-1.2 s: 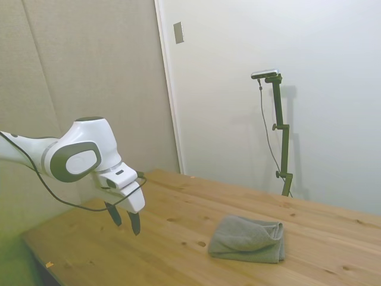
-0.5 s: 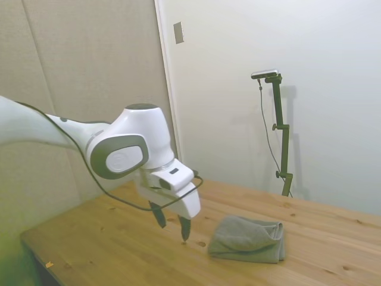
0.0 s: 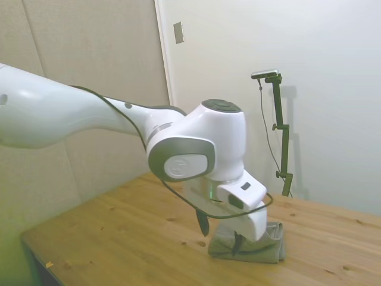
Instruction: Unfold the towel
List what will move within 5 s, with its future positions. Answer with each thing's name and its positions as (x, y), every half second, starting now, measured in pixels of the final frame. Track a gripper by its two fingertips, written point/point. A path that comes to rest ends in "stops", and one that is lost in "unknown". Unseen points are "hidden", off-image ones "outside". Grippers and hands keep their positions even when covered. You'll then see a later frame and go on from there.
gray towel: (248, 240) (248, 240) (248, 240) (248, 240) (248, 240) (248, 240) (248, 240) (248, 240) (247, 240) (246, 238) (240, 235)
gripper: (236, 253)/(209, 234) (244, 246)/(217, 229) (294, 264)/(263, 239) (299, 251)/(270, 227) (285, 244)/(261, 221) (273, 246)/(252, 223) (266, 241)/(245, 220) (261, 240)/(248, 226) (256, 234)/(253, 231) (249, 222)/(249, 222) (220, 201)/(220, 201)

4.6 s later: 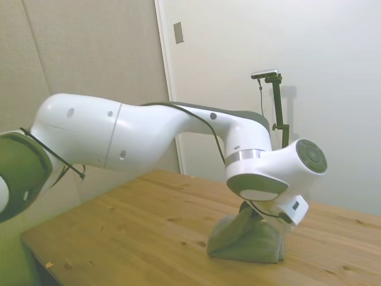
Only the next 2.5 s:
gray towel: (246, 237) (239, 234) (230, 234) (221, 235) (214, 238) (207, 240)
gripper: (244, 214)/(244, 214) (215, 200)/(215, 200) (191, 199)/(191, 199) (178, 210)/(178, 210) (167, 214)/(167, 214) (167, 214)/(161, 211)

